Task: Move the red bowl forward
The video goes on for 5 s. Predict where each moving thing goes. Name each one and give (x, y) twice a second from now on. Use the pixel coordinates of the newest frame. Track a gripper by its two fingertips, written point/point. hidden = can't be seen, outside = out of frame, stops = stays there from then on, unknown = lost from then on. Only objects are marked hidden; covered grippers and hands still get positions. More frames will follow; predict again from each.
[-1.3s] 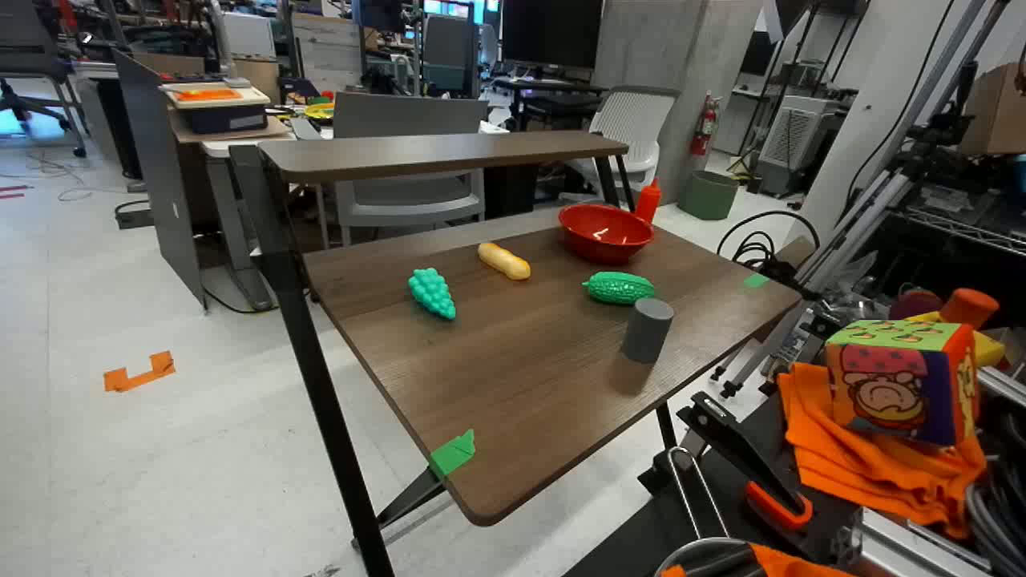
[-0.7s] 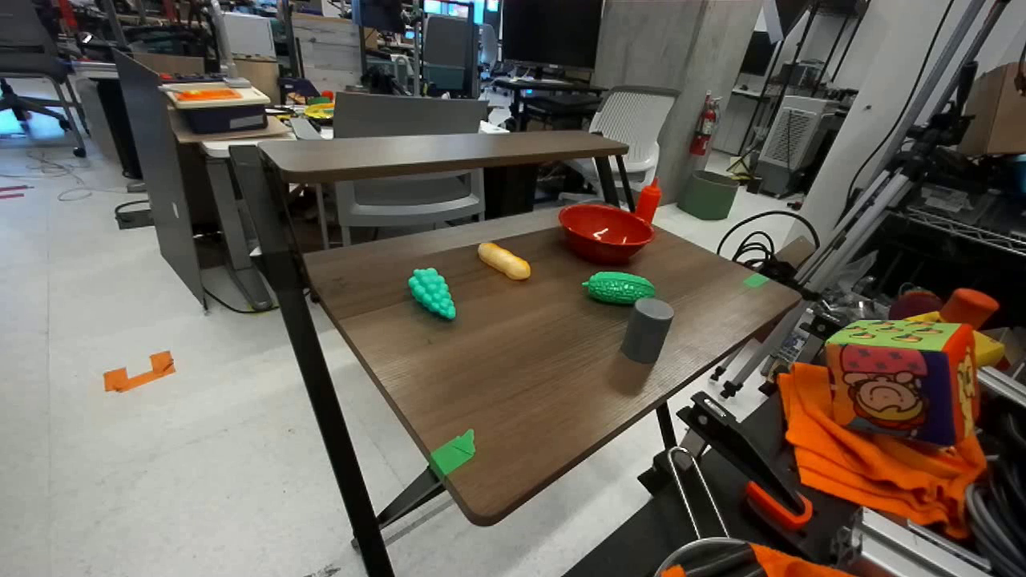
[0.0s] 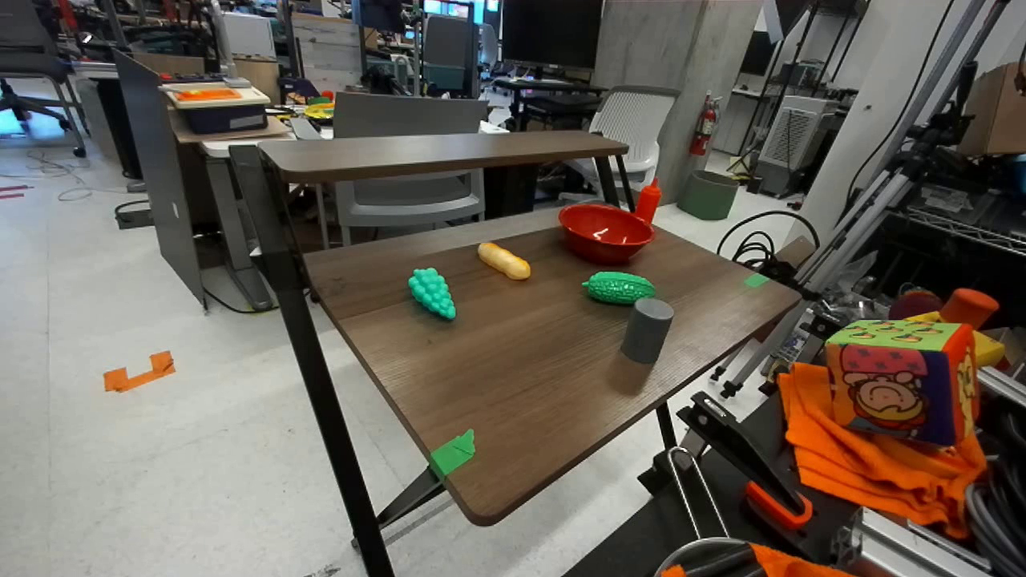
red bowl: (606, 234) (606, 234) (606, 234) (606, 234) (606, 234) (606, 234) (606, 234) (606, 234) (611, 237) (615, 231) (678, 226)
gripper: outside outside (845, 41)/(813, 32) (734, 104)/(693, 101) (654, 158)/(602, 151) (626, 197)/(574, 193) (614, 222)/(563, 223) (600, 234)/(554, 236) (580, 245)/(563, 246) (568, 227)/(563, 227) (632, 218)/(626, 219)

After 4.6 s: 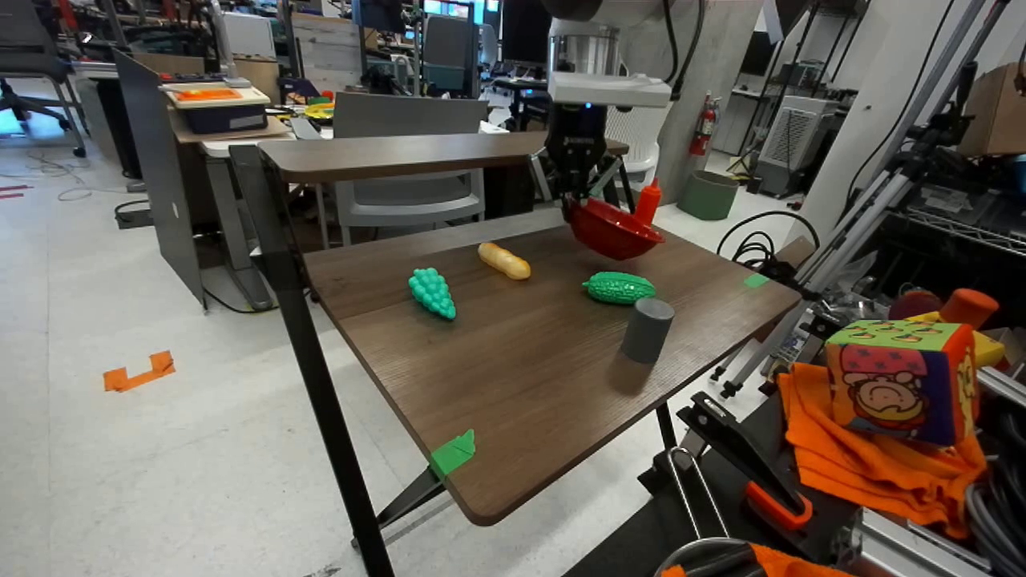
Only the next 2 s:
red bowl: (616, 229) (694, 225) (712, 236) (726, 249) (737, 260)
gripper: (572, 223)/(567, 223) (649, 219)/(643, 220) (707, 228)/(702, 228) (692, 250)/(687, 250) (693, 255)/(681, 256)

